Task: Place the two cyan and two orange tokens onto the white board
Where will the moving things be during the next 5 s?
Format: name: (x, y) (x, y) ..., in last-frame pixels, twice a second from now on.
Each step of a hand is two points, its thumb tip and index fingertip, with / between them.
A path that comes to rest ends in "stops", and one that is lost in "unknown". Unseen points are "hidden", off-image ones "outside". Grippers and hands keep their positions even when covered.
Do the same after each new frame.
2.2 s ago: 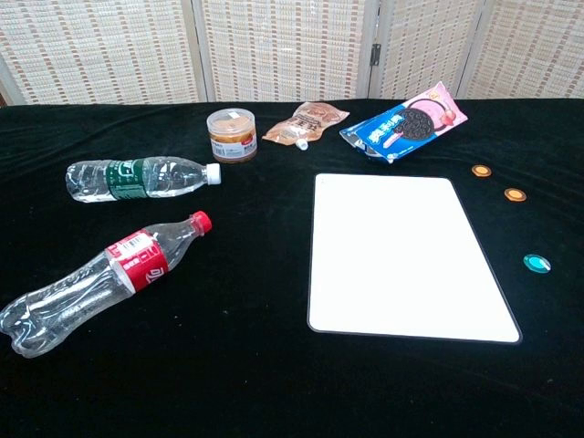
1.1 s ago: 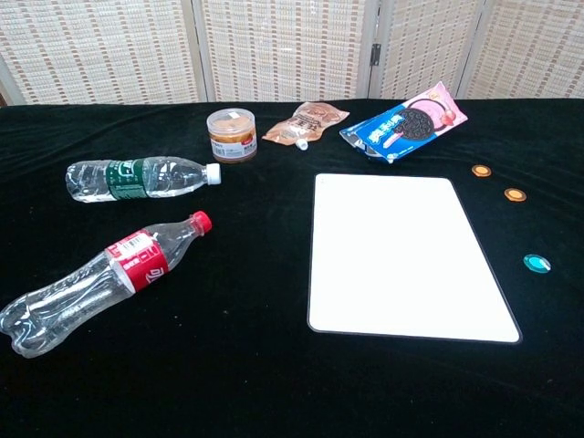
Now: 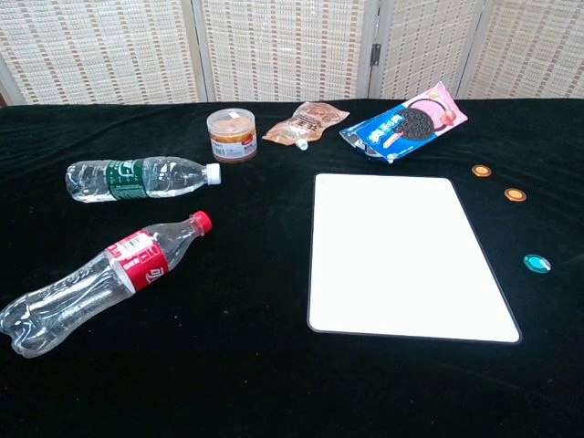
cyan round token: hidden hidden hidden hidden (411, 267) (395, 292) stops
cyan round token: (537, 264) (537, 264) (537, 264) (537, 264) (537, 264) (537, 264) (537, 264) (537, 264) (537, 263) (537, 262) (517, 254)
five-fingered robot hand: outside outside outside (511, 296)/(501, 272) (422, 278)/(394, 249) (457, 276)/(414, 229) (536, 269)/(505, 229) (553, 272)/(528, 246) (544, 271)/(522, 251) (542, 273)/(522, 253) (521, 267)/(502, 248)

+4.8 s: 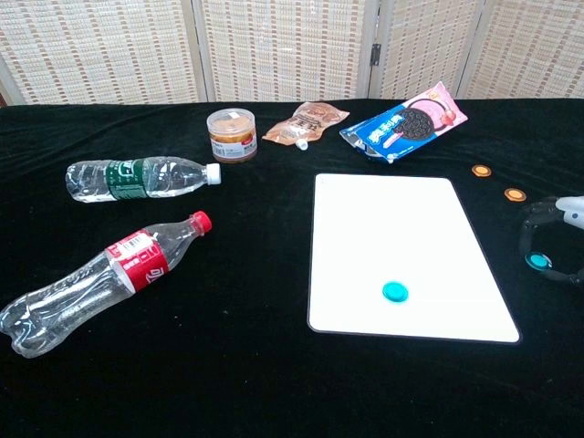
cyan round token: (538, 261) (485, 245) (438, 275) (435, 291) stops
orange round token: (516, 194) (516, 194) hidden (516, 194) (516, 194) (516, 194) (516, 194) (516, 194) (512, 194) (469, 189) (412, 214)
five-fingered robot hand: (543, 273)/(525, 254) (488, 258)/(467, 239) (447, 288)/(419, 266) (446, 298)/(407, 266) (501, 237)/(471, 209) (534, 206)/(515, 185) (532, 198)/(518, 183) (524, 199)/(512, 185) (517, 202)/(506, 186) (472, 198)/(459, 183) (419, 224)/(401, 209)

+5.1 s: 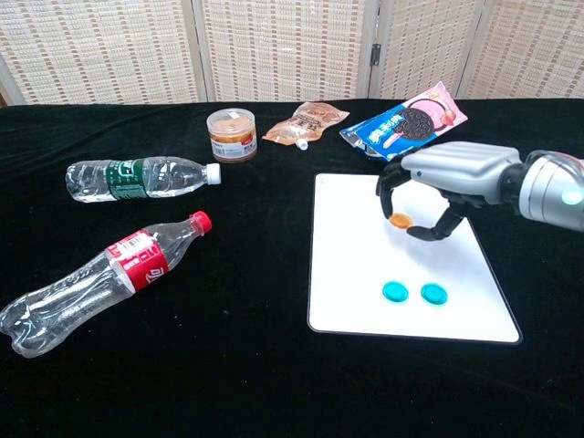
orange round token: (401, 221) (387, 233) (382, 234) stops
orange round token: hidden hidden hidden hidden (481, 171) (481, 171) (482, 171) (482, 172) (483, 174) (470, 171) (441, 185)
five-fingered robot hand: (409, 231)/(389, 216) (396, 243)/(376, 229) (410, 220)/(385, 197) (443, 188)/(415, 155) (484, 173)/(471, 152) (487, 176)/(476, 159) (491, 179)/(480, 163) (487, 180)/(478, 164) (487, 181)/(477, 167) (474, 178)/(463, 164) (446, 193)/(431, 180)

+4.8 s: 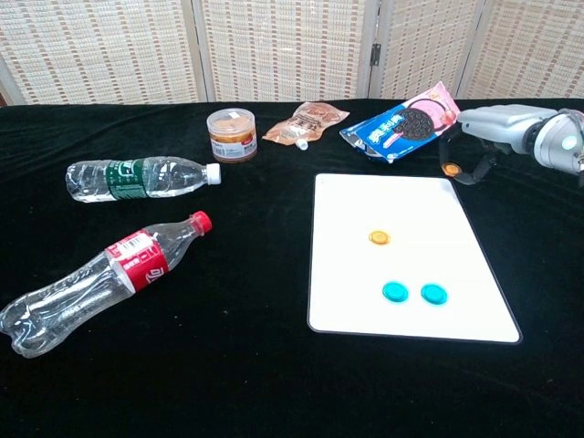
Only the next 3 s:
orange round token: (452, 170) (424, 209) (414, 230) (411, 236) (408, 241) stops
five-fingered robot hand: (455, 177)/(443, 164) (433, 218)/(412, 203) (424, 239)/(403, 226) (422, 242)/(398, 227) (426, 232)/(392, 208) (540, 147)/(514, 99) outside

